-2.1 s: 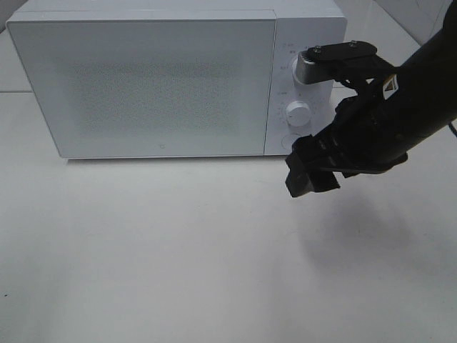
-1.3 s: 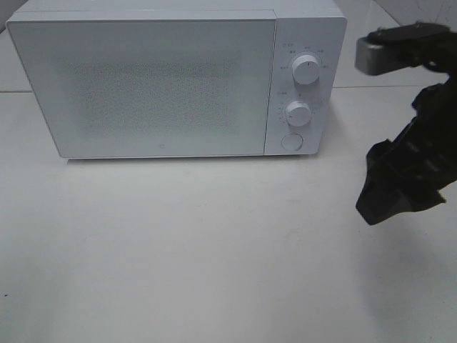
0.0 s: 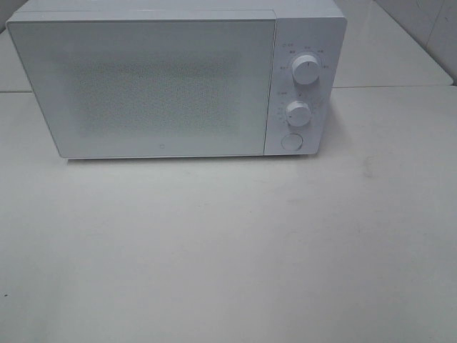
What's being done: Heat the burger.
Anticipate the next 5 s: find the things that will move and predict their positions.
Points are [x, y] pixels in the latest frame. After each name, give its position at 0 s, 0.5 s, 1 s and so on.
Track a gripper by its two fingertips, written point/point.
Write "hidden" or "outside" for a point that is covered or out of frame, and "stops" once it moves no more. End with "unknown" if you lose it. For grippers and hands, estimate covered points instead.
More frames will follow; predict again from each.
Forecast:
black robot gripper: outside outside outside outside outside outside [444, 57]/[448, 49] [408, 77]/[413, 67] [349, 118]/[355, 111] [323, 140]/[329, 134] [297, 161]/[303, 156]

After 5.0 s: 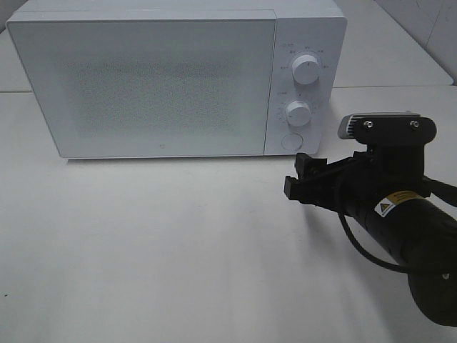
white microwave door: [151, 88] [151, 88] [151, 88] [151, 88] [151, 88] [151, 88] [151, 88] [151, 88] [151, 88] [145, 99] [136, 118]
black robot gripper: [297, 161]/[303, 156] [312, 147]/[317, 141] [321, 159]/[321, 153] [312, 161]/[312, 155] [304, 156]/[304, 150] [297, 150]/[297, 145] [292, 147]/[292, 142] [291, 145]/[291, 140] stops

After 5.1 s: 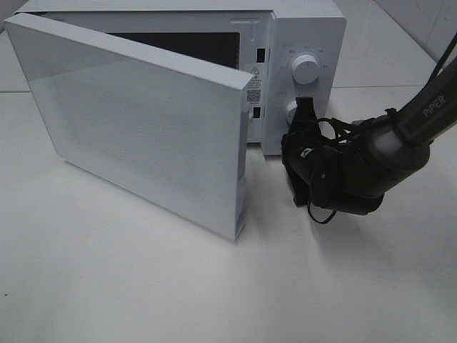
white microwave door: [134, 121] [86, 154] [74, 161] stops
black robot gripper: [288, 144]/[288, 139] [289, 143]/[289, 138] [285, 159]/[285, 154] [279, 162]/[281, 159] [291, 190]/[295, 187] [305, 203]/[312, 198] [321, 194]/[332, 184] [337, 184]/[353, 171] [336, 188]/[355, 172] [299, 171]/[319, 157] [240, 146]/[258, 134]

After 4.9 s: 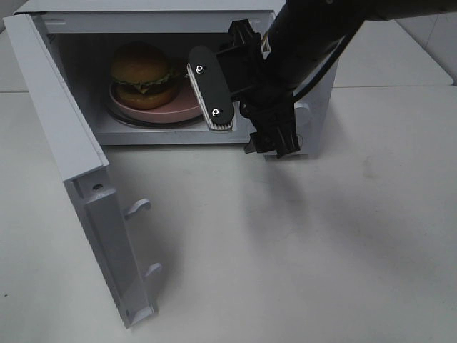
pink plate: [167, 91] [167, 91] [167, 91] [167, 91] [167, 91] [168, 92] [171, 94] [169, 100] [165, 105] [162, 108] [180, 121]
burger with lettuce: [144, 76] [144, 76] [144, 76] [144, 76] [144, 76] [146, 76] [148, 77] [145, 86] [139, 93] [134, 97] [152, 110]
black robot gripper: [245, 149]/[263, 137] [222, 133]/[239, 121] [208, 137]/[224, 124] [188, 136]/[204, 121] [176, 133]/[190, 115] [177, 127]/[185, 112] [182, 124]/[186, 112] [183, 129]/[185, 119] [189, 134]/[192, 125] [201, 137]/[204, 127] [224, 155]/[227, 145]

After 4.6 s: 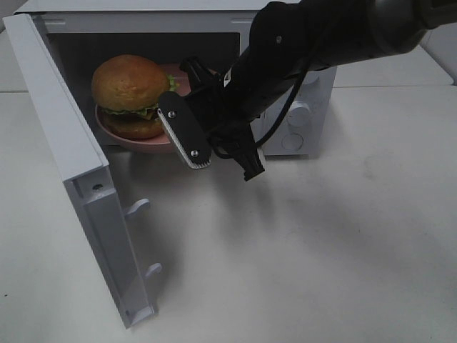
pink plate: [161, 109] [185, 125] [209, 141] [241, 158] [277, 177] [316, 180] [370, 171] [425, 168] [456, 168] hidden hidden
burger with lettuce: [133, 97] [156, 114] [180, 130] [209, 145] [244, 160] [284, 160] [343, 144] [414, 138] [456, 137] hidden hidden
black robot gripper: [204, 137]/[206, 128] [229, 159]/[232, 150] [255, 181]/[257, 171] [286, 210]/[285, 200] [321, 243]/[315, 232] [355, 250]/[349, 238] [404, 225]/[401, 214] [439, 212]/[438, 201] [456, 207]/[456, 197] outside [456, 249]/[456, 238]

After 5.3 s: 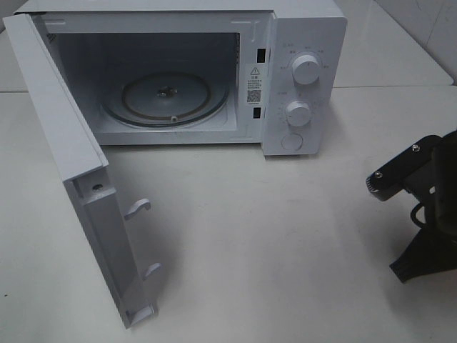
black robot gripper: [456, 252]/[456, 241] [456, 259]/[456, 249] [448, 260]/[451, 250] [439, 263]/[447, 247] [418, 269]/[434, 244] [437, 264]/[437, 242] [453, 260]/[438, 240] outside outside outside outside

